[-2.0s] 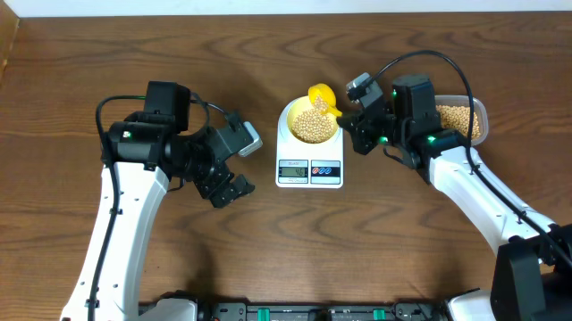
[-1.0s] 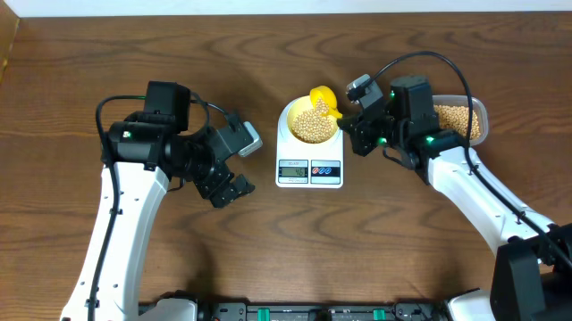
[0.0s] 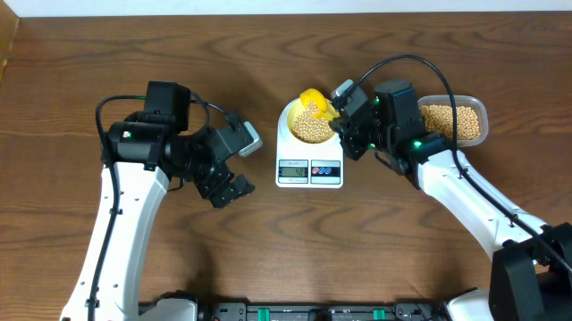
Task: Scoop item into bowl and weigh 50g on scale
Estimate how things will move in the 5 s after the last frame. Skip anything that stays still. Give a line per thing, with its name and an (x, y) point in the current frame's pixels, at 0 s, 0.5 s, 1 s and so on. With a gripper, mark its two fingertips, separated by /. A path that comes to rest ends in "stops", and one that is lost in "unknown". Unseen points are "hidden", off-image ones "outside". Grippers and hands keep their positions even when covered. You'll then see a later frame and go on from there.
yellow plastic scoop: (316, 103) (319, 102) (320, 101) (320, 101) (330, 93) (369, 79) (448, 88) (462, 107) hidden (421, 183) (388, 215)
robot's right gripper: (332, 123)/(332, 123) (334, 121)/(334, 121) (334, 121)/(334, 121) (333, 122)/(333, 122) (339, 117)/(339, 117) (381, 96)/(381, 96) (462, 115)/(462, 115) (472, 124)/(472, 124) (484, 117)/(484, 117) (422, 214)/(422, 214) (390, 238)/(390, 238)

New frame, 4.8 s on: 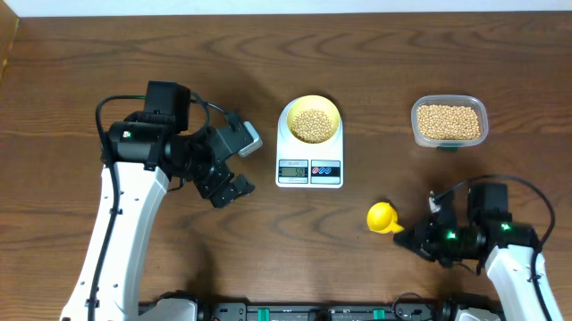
yellow plastic scoop: (385, 219) (392, 209) (541, 285) hidden hidden hidden hidden hidden hidden hidden hidden
robot's right gripper: (395, 238)/(395, 238) (402, 234)/(404, 236) (431, 208)/(448, 229) (419, 164)/(448, 184) (416, 164)/(443, 184) (411, 164)/(438, 183) (410, 142)/(434, 146) (424, 168)/(451, 150) (413, 195)/(436, 185) (417, 195)/(463, 183) (415, 189)/(465, 177)

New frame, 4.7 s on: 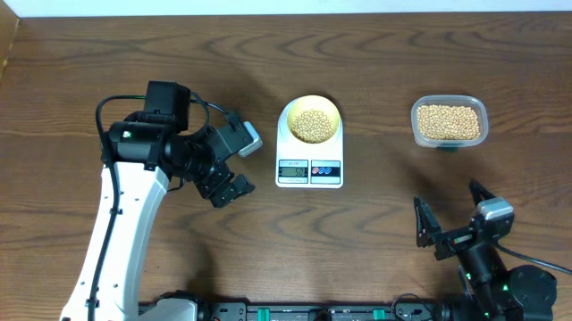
robot's left gripper: (230, 154)/(251, 189) (230, 154)/(251, 189) (230, 154)/(251, 189) (230, 154)/(251, 189) (225, 185)/(248, 217) (211, 226)/(243, 264) (203, 220)/(242, 252) (193, 193)/(237, 216) (189, 184)/(231, 195) (187, 178)/(229, 187) (180, 179)/(223, 184)
robot's right gripper: (417, 197)/(467, 183) (411, 185)/(459, 174) stops

